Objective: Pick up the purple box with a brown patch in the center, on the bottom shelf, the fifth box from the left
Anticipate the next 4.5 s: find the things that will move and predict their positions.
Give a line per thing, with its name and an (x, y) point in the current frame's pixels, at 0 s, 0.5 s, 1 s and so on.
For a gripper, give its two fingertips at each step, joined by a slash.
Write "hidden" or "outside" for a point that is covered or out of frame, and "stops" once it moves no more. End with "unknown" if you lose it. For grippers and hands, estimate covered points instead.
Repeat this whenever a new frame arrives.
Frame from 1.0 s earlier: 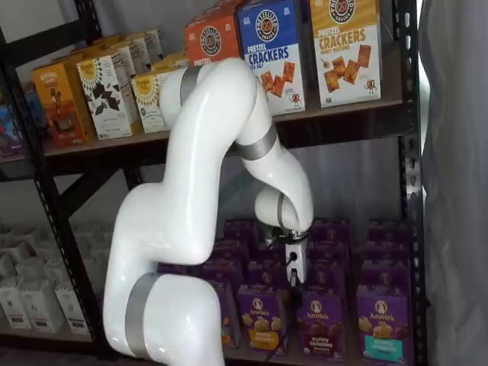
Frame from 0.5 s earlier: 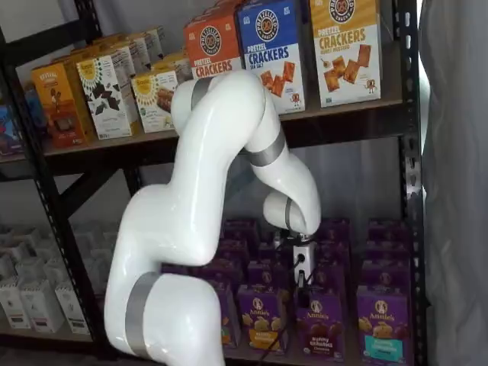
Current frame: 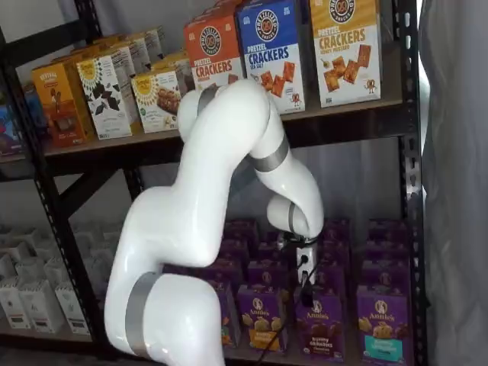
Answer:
gripper: (307, 303)/(311, 278) (312, 308)/(315, 284) (313, 313)/(315, 289) (312, 316)/(315, 292) (313, 315)/(315, 296) (312, 315)/(314, 297) (312, 314)/(314, 301) stops

